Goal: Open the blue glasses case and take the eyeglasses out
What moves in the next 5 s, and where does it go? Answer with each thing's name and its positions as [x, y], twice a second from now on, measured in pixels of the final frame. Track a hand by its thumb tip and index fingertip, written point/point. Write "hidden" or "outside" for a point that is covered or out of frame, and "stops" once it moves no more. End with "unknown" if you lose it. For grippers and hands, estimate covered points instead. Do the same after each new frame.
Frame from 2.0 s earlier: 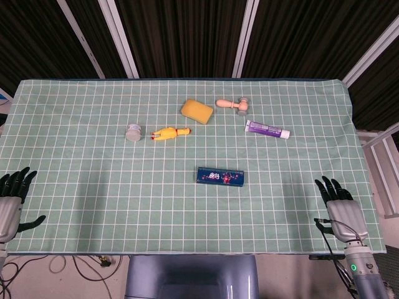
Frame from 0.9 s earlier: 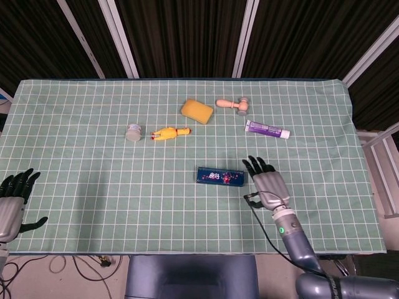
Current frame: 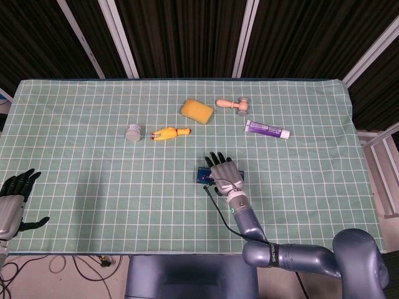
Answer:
blue glasses case: [220, 177] [220, 177] [221, 177] [221, 177] [221, 178] [221, 177] [221, 176] [221, 173] [219, 168] stops
right robot hand: [216, 188]/[206, 157] [211, 186]/[203, 162] [209, 189]/[202, 166] [208, 189]/[201, 167] [207, 189]/[200, 168] [207, 188]/[201, 168] [209, 186]/[202, 164] [210, 179]/[203, 153] [209, 174]/[202, 144] [216, 187]/[207, 159] [218, 194]/[211, 170]

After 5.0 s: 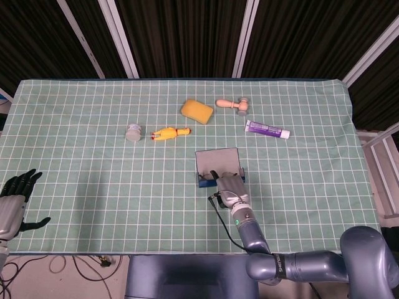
blue glasses case: [219, 168] [217, 173] [212, 186] [221, 193] [236, 194] [242, 190] stops
wire-framed eyeglasses: [219, 176] [218, 182] [219, 191] [229, 191] [240, 185] [244, 181] stops
right robot hand: [218, 194]/[211, 171] [214, 200]/[209, 182] [218, 220]/[212, 203] [242, 220]/[236, 201] [257, 203]/[257, 187] [260, 192]/[261, 176] [259, 186]/[261, 171] [258, 180]/[259, 163] [253, 175]/[254, 157] [249, 174]/[251, 158] [248, 174]/[249, 161]

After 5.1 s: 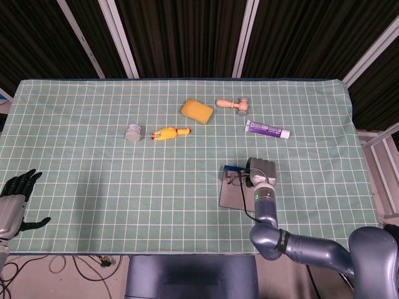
blue glasses case: [244, 189] [243, 190] [243, 191] [243, 191] [243, 191] [243, 192] [238, 190] [231, 184] [226, 181] [224, 177] [217, 167]
wire-framed eyeglasses: [245, 179] [245, 181] [245, 181] [245, 182] [245, 182] [245, 183] [239, 181] [230, 176] [228, 183] [231, 188] [232, 187]
right robot hand: [247, 174]/[249, 161] [248, 176]/[249, 163] [249, 176]/[251, 163] [250, 176]/[252, 164] [251, 177]/[252, 164] [251, 177]/[252, 164] [245, 175]/[245, 164] [238, 170]/[236, 160] [234, 168]/[231, 159] [231, 164]/[229, 155] [225, 156]/[222, 146]

